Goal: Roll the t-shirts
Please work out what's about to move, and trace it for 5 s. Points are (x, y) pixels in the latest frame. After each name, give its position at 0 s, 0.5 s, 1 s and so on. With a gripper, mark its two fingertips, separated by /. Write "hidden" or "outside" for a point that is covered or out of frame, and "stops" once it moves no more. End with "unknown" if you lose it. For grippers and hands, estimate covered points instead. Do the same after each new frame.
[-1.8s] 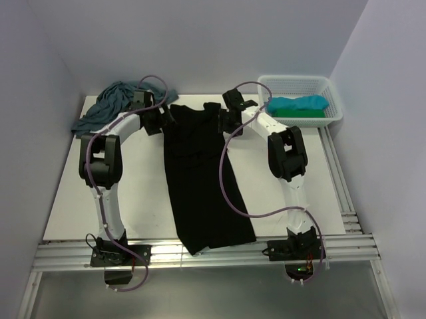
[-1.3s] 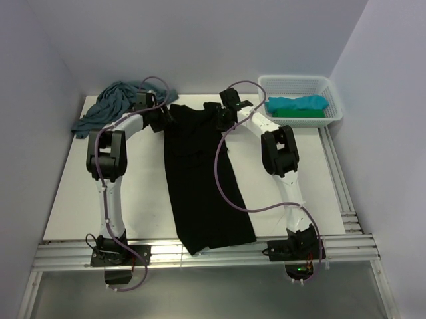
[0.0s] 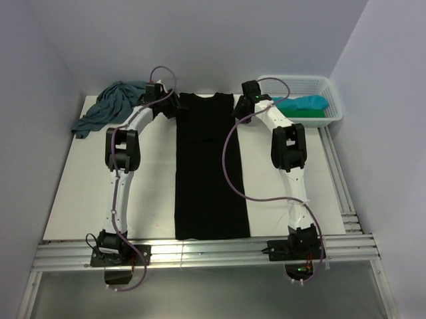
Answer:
black t-shirt: (210, 171) (210, 171) (210, 171) (210, 171) (210, 171) (210, 171) (210, 171) (210, 171) (210, 170) (210, 166) (209, 160)
robot's left gripper: (180, 114)/(187, 109) (163, 105)/(177, 96) (134, 114)/(150, 102) (136, 158)/(150, 146) (160, 209)/(176, 198) (166, 231)/(181, 223) (173, 233)/(182, 228) (175, 235)/(180, 233) (180, 236)/(180, 236) (178, 222)/(178, 222) (177, 204)/(177, 204)
robot's right gripper: (232, 119)/(238, 122) (231, 97)/(247, 104) (247, 105)/(266, 113) (250, 150)/(268, 157) (244, 209)/(259, 213) (242, 233)/(254, 237) (243, 231)/(250, 234) (243, 232)/(247, 233) (245, 232)/(245, 232) (245, 220)/(245, 220) (244, 203)/(244, 203)

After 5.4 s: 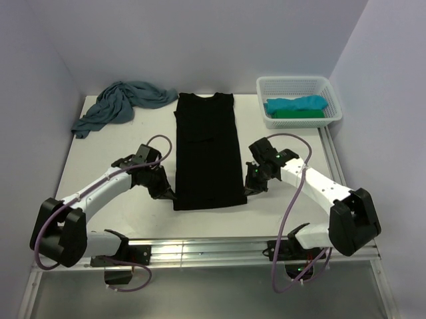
black t-shirt: (209, 154) (209, 152) (209, 152) (209, 152) (209, 152) (209, 152) (209, 152) (210, 153) (211, 154) (211, 148) (210, 144)
robot's left gripper: (176, 198)/(176, 198) (177, 192)/(177, 192) (174, 183)/(183, 177) (169, 173)/(179, 165) (168, 208)/(179, 200) (173, 210)/(181, 204) (178, 206)/(182, 203) (183, 206)/(183, 206) (182, 202)/(182, 202) (181, 188)/(181, 188) (182, 174)/(182, 174)
robot's right gripper: (243, 195)/(243, 195) (244, 187)/(244, 187) (238, 173)/(248, 177) (239, 170)/(248, 173) (244, 200)/(254, 204) (240, 198)/(248, 202) (240, 197)/(244, 200) (244, 201)/(244, 201) (244, 196)/(244, 196) (244, 185)/(244, 185) (243, 172)/(243, 172)

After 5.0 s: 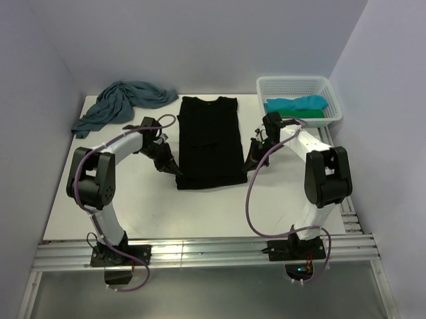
black t-shirt: (210, 144) (210, 143) (210, 143) (210, 143) (210, 143) (210, 143) (210, 143) (210, 143) (211, 145) (212, 157) (215, 169)
robot's left gripper: (182, 174)/(182, 174) (182, 166)/(182, 166) (180, 158)/(188, 147) (182, 159)/(187, 153) (185, 167)/(189, 164) (182, 166)/(190, 158) (172, 185)/(183, 177) (176, 183)/(184, 177) (182, 183)/(182, 183) (184, 199)/(184, 199) (182, 208)/(182, 208)
robot's right gripper: (243, 171)/(243, 171) (241, 165)/(241, 165) (237, 152)/(244, 158) (235, 155)/(235, 155) (238, 161)/(238, 161) (246, 153)/(252, 156) (242, 174)/(249, 177) (239, 175)/(241, 176) (239, 176)/(240, 176) (244, 191)/(244, 191) (248, 204)/(248, 204)

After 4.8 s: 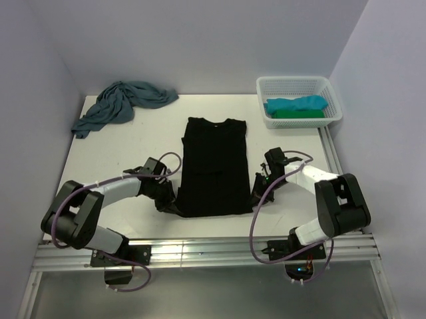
black t-shirt: (215, 170) (216, 167) (216, 162) (216, 157) (216, 155) (216, 154) (216, 154) (216, 154) (216, 154) (214, 152) (212, 151)
robot's left gripper: (182, 212)/(182, 212) (184, 197)/(184, 197) (182, 183)/(182, 183) (184, 172)/(184, 172) (189, 162)/(193, 155) (180, 148)/(184, 138) (179, 157)/(189, 149) (184, 164)/(191, 160) (186, 161)/(186, 161) (178, 159)/(183, 155) (173, 149)/(182, 143)
robot's right gripper: (248, 205)/(248, 206) (247, 202)/(247, 202) (246, 192)/(247, 193) (246, 177)/(247, 178) (246, 160)/(249, 168) (251, 143)/(254, 150) (245, 155)/(253, 159) (248, 160)/(248, 160) (247, 157)/(247, 157) (244, 156)/(248, 157) (241, 146)/(241, 146)

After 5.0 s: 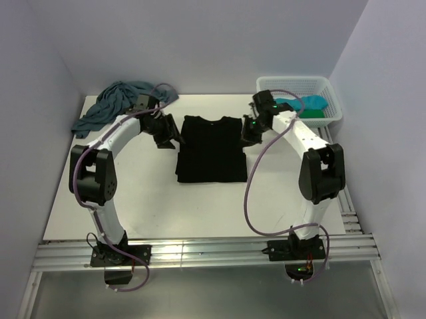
robot's left gripper: (176, 148)/(185, 143) (203, 170)/(207, 168) (203, 181)/(205, 179) (203, 181)/(205, 179) (202, 168)/(205, 166) (208, 172)/(211, 170) (197, 184)/(200, 182) (171, 179)/(175, 177) (163, 176)/(171, 172) (166, 177)/(177, 168) (172, 172)/(183, 165)
robot's right gripper: (237, 147)/(237, 147) (212, 178)/(212, 178) (217, 182)/(217, 182) (248, 177)/(248, 177) (233, 159)/(233, 159) (226, 177)/(226, 177) (228, 181)/(228, 181) (228, 181)/(228, 181) (224, 176)/(228, 177) (229, 163)/(242, 167) (239, 167)/(250, 172)

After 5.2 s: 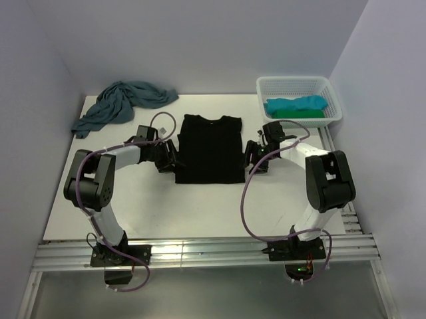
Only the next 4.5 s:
black t-shirt: (210, 151) (211, 154) (211, 162) (211, 169) stops
robot's left gripper: (177, 170)/(185, 165) (182, 174)/(185, 172) (184, 185)/(184, 185) (182, 189)/(182, 189) (179, 188)/(179, 188) (175, 192)/(182, 186) (174, 194)/(181, 190) (172, 196)/(181, 191) (178, 197)/(178, 197) (181, 194)/(181, 194)
robot's right gripper: (239, 168)/(249, 173) (236, 179)/(238, 179) (241, 191)/(241, 191) (239, 196)/(239, 196) (239, 197)/(239, 197) (241, 185)/(250, 190) (241, 195)/(249, 198) (238, 196)/(245, 199) (242, 199)/(242, 199) (241, 192)/(241, 192)

